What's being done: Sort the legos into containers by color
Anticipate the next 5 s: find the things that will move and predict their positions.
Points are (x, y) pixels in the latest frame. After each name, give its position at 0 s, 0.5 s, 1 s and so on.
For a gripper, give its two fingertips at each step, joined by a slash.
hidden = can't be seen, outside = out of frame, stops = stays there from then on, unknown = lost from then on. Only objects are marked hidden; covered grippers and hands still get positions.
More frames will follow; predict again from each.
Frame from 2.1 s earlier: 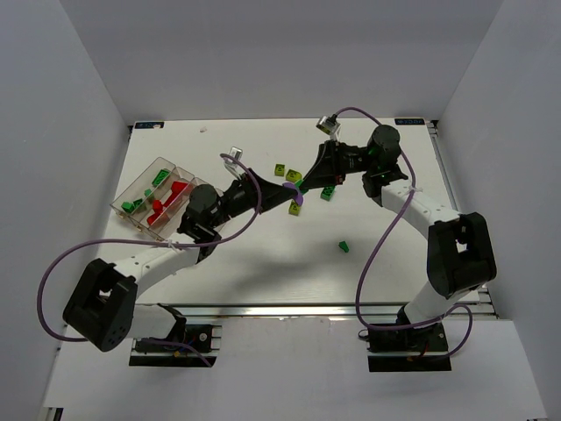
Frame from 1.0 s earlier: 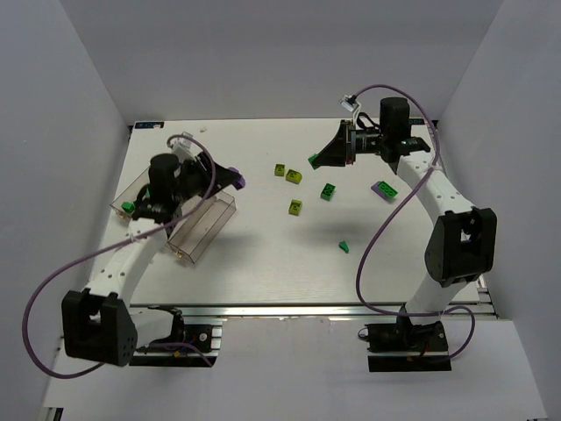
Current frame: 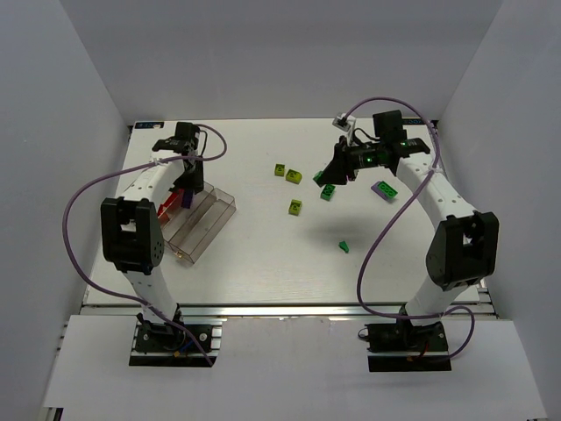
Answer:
small green square lego: (319, 178) (283, 180) (242, 181) (190, 182) (238, 171) (256, 176) (262, 175) (254, 175) (249, 170) (249, 169) (248, 164)
left gripper: (194, 195)/(182, 196) (184, 159)/(191, 181) (171, 133)/(193, 170) (150, 131)/(181, 167) (215, 151)/(201, 170) (247, 158)/(242, 174) (256, 162)/(254, 177) (255, 168)/(253, 182) (255, 169)/(254, 178) (256, 170)/(256, 176) (238, 165)/(238, 172)
right gripper: (319, 175)/(323, 183) (283, 176)/(286, 185) (243, 177)/(244, 187) (193, 178)/(191, 189) (239, 168)/(238, 179) (257, 171)/(256, 184) (263, 169)/(261, 183) (255, 168)/(254, 182) (251, 165)/(251, 180) (251, 164)/(251, 181) (264, 161)/(264, 186)

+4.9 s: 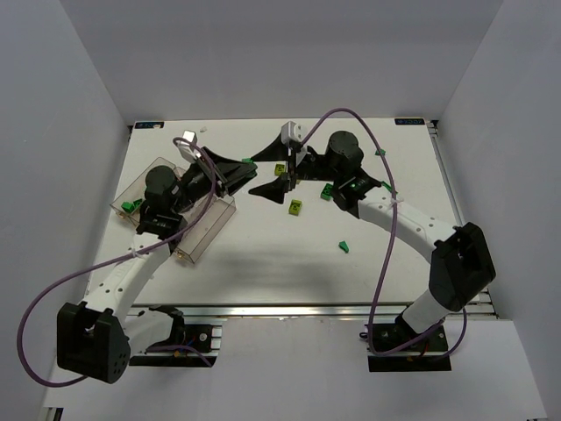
small green square lego: (248, 164) hidden hidden (141, 189) (138, 194) hidden hidden hidden hidden (137, 196) (137, 196)
long purple lego: hidden hidden (383, 191) (383, 191) (383, 191) (383, 191) (383, 191) (383, 191) (379, 191) (368, 186) (326, 161)
flat green lego plate: (387, 189) hidden hidden (387, 189) (387, 189) (387, 189) (387, 189) (387, 189) hidden hidden (333, 160)
left gripper: (256, 165)/(256, 173) (196, 164)/(194, 169) (162, 167)/(154, 177) (154, 169)/(138, 186) (159, 166)/(132, 191) (161, 161)/(176, 186) (187, 179)/(209, 194) (196, 185)/(216, 197) (215, 188)/(216, 202) (247, 191)/(229, 207) (288, 182)/(272, 193)
right gripper: (251, 159)/(249, 192) (297, 167)/(302, 173) (316, 178)/(322, 184) (322, 181)/(331, 189) (328, 183)/(346, 195) (341, 179)/(357, 185) (363, 172)/(374, 192) (372, 171)/(386, 194) (373, 177)/(385, 197) (370, 179)/(376, 195) (337, 161)/(337, 173)

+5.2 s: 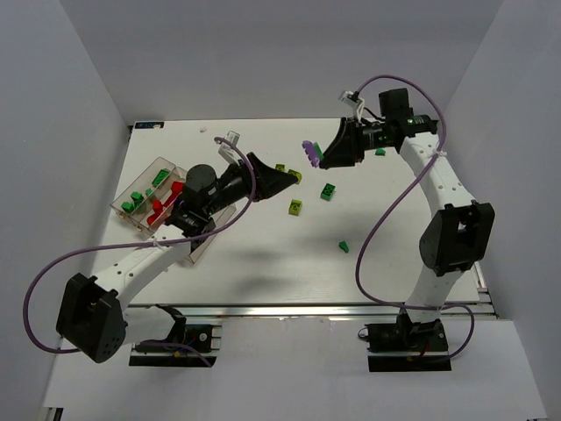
long purple lego: (310, 153) (301, 160) (301, 166) (284, 164) (242, 176) (201, 197) (181, 210) (179, 214) (181, 220) hidden hidden
flat green lego plate: (317, 152) (309, 159) (308, 164) (313, 156) (320, 142) (315, 127) (296, 113) (289, 138) (284, 176) (278, 186) (276, 189)
left gripper: (297, 178)/(282, 188) (303, 167)/(290, 180) (306, 164)/(302, 171) (290, 162)/(286, 168) (247, 173)/(242, 179) (206, 193)/(198, 198) (189, 208)/(177, 209) (192, 198)/(185, 206) (202, 164)/(224, 192) (260, 184)/(246, 199) (270, 187)/(257, 199)
right gripper: (322, 155)/(322, 167) (313, 161)/(313, 174) (312, 166)/(312, 179) (317, 159)/(317, 170) (322, 147)/(322, 158) (318, 133)/(318, 145) (299, 118)/(297, 133) (293, 140)/(289, 155) (290, 173)/(287, 187) (282, 183)/(283, 197) (281, 186)/(282, 200)

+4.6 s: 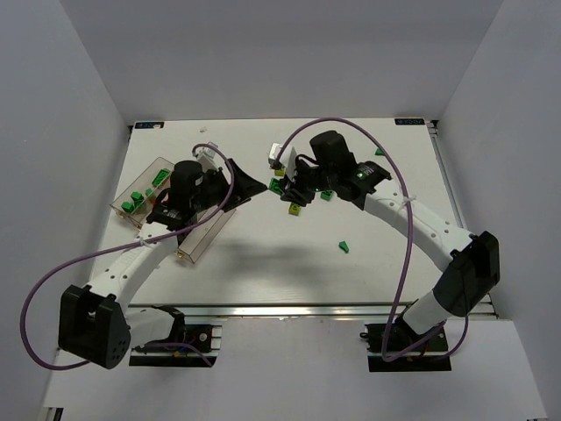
flat green lego plate: (277, 187) (276, 190) (276, 193) (275, 195) (257, 192) (197, 181) (144, 169) (144, 179) (145, 189) (145, 189) hidden
left gripper: (266, 187)/(248, 200) (271, 187)/(257, 199) (275, 188)/(267, 197) (277, 189)/(272, 196) (259, 188)/(256, 193) (196, 175)/(192, 181) (146, 163)/(139, 169) (148, 168)/(138, 176) (152, 156)/(134, 176) (135, 149)/(166, 173) (159, 172)/(194, 194)
right gripper: (281, 183)/(282, 198) (281, 186)/(282, 201) (281, 188)/(281, 203) (280, 190)/(280, 206) (284, 192)/(284, 206) (301, 195)/(304, 202) (314, 198)/(319, 203) (319, 198)/(336, 205) (327, 195)/(346, 204) (345, 207)/(360, 210) (339, 245)/(352, 242)

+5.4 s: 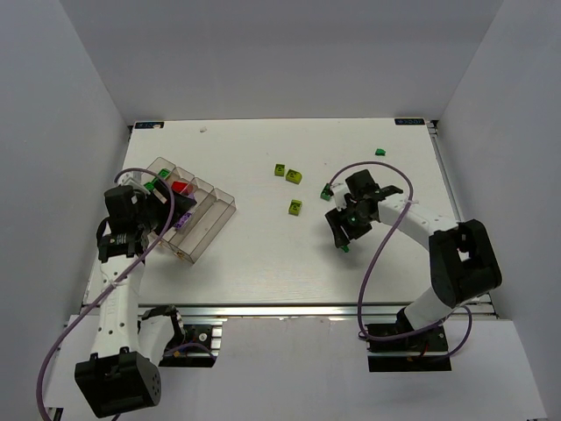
small green wedge lego: (344, 246) hidden (327, 226) (320, 223) (311, 219) hidden hidden hidden hidden (149, 176) hidden
left gripper: (160, 181)/(196, 203) (162, 182)/(200, 202) (247, 203)/(246, 218) (299, 206)/(282, 219) (314, 206)/(302, 215) (316, 212)/(311, 218) (308, 211)/(305, 215) (255, 196)/(252, 200) (166, 167)/(161, 174) (156, 166)/(148, 177) (166, 173)/(146, 192)
right gripper: (337, 246)/(349, 243) (342, 253)/(348, 250) (333, 232)/(336, 238) (323, 220)/(323, 229) (314, 217)/(313, 226) (313, 215)/(311, 222) (314, 213)/(312, 223) (315, 203)/(310, 229) (315, 221)/(321, 224) (321, 214)/(330, 217) (315, 201)/(327, 202)

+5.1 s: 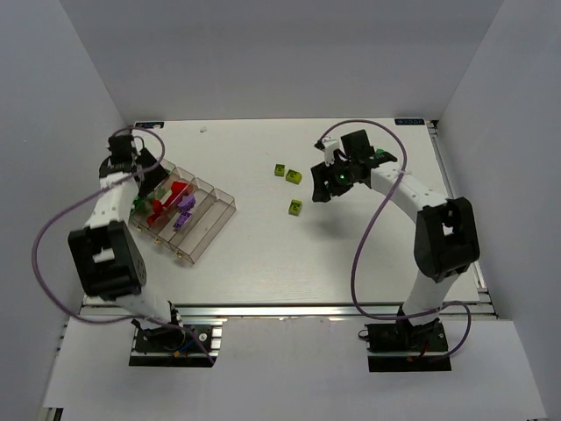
green rectangular lego brick: hidden (328, 191) (328, 191) (329, 192) (314, 183) (288, 183) (273, 189) hidden hidden (193, 190) (146, 184)
left gripper: (167, 174)/(146, 194) (169, 174)/(197, 199) (165, 179)/(195, 203) (163, 179)/(193, 203) (183, 181)/(187, 201) (219, 185)/(203, 201) (242, 188)/(231, 202) (255, 194)/(248, 206) (248, 198)/(243, 206) (199, 184)/(193, 192) (151, 176)/(142, 187)
right gripper: (314, 199)/(327, 201) (318, 188)/(336, 187) (320, 192)/(335, 191) (323, 193)/(335, 191) (309, 181)/(318, 185) (285, 178)/(289, 189) (265, 188)/(267, 201) (252, 194)/(254, 207) (252, 197)/(255, 208) (289, 177)/(297, 181) (332, 173)/(350, 180)

